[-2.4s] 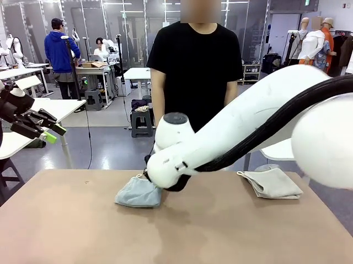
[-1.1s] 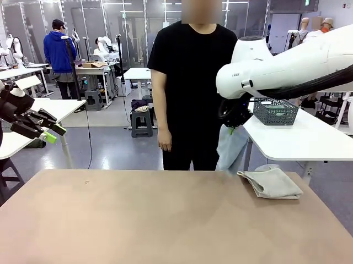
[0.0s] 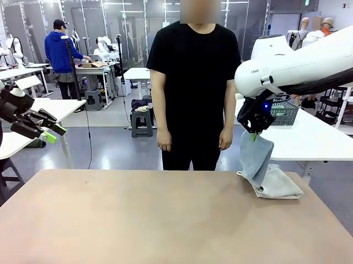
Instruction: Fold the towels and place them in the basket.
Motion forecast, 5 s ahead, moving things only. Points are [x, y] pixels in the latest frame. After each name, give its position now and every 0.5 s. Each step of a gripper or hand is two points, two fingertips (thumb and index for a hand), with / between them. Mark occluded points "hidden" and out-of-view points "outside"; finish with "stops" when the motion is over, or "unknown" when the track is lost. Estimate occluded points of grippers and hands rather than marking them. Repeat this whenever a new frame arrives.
light blue towel: [255, 158] [255, 157] [261, 162] [268, 168] [270, 174] [278, 178] [280, 181] stops
hand on the left: [170, 147]/[169, 151] [170, 147]/[168, 151] [169, 147]/[168, 151] [168, 146]/[167, 151] [168, 146]/[167, 151] [169, 147]/[168, 151] [170, 146]/[169, 151] [173, 147]/[172, 151] [177, 146]/[175, 151] [184, 145]/[182, 150] [190, 145]/[189, 150]
hand on the right: [220, 147]/[221, 150] [219, 147]/[221, 150] [218, 147]/[220, 150] [217, 148]/[219, 151] [217, 148]/[219, 151] [218, 148]/[219, 151] [220, 148]/[221, 151] [222, 148]/[223, 152] [225, 148]/[227, 152] [228, 148]/[229, 152] [231, 148]/[232, 152]
robot's right gripper: [256, 138]/[255, 139] [256, 138]/[255, 138] [259, 141]/[258, 141] [272, 151]/[271, 151] [275, 161]/[274, 161] [291, 168]/[289, 168] [297, 169]/[283, 167] [304, 151]/[283, 150] [333, 108]/[305, 107] outside/[328, 77] [350, 86]/[321, 80]

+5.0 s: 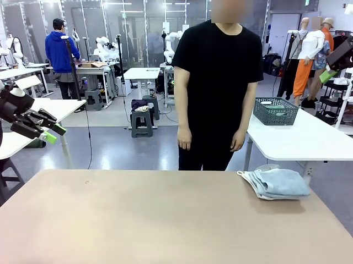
light blue towel: [281, 183] [281, 183] [281, 183] [282, 166] [283, 144] [284, 122] [282, 116] [279, 111] [277, 106] stops
light grey towel: [273, 184] [273, 184] [273, 184] [273, 169] [272, 150] [272, 130] [273, 123] [274, 116] [275, 110] stops
hand on the left: [190, 145]/[189, 150] [205, 151]/[204, 156] [219, 157]/[219, 162] [237, 147]/[237, 153] [256, 133]/[257, 141] [274, 119]/[276, 129] [279, 113]/[279, 121] [284, 107]/[281, 114] [285, 100]/[280, 107] [258, 117]/[254, 123] [236, 142]/[232, 147]
hand on the right: [231, 148]/[232, 152] [233, 148]/[233, 153] [235, 149]/[234, 153] [243, 140]/[244, 145] [253, 129]/[256, 133] [263, 118]/[269, 122] [262, 111]/[267, 114] [260, 104]/[265, 107] [261, 97]/[267, 98] [261, 95]/[267, 94] outside

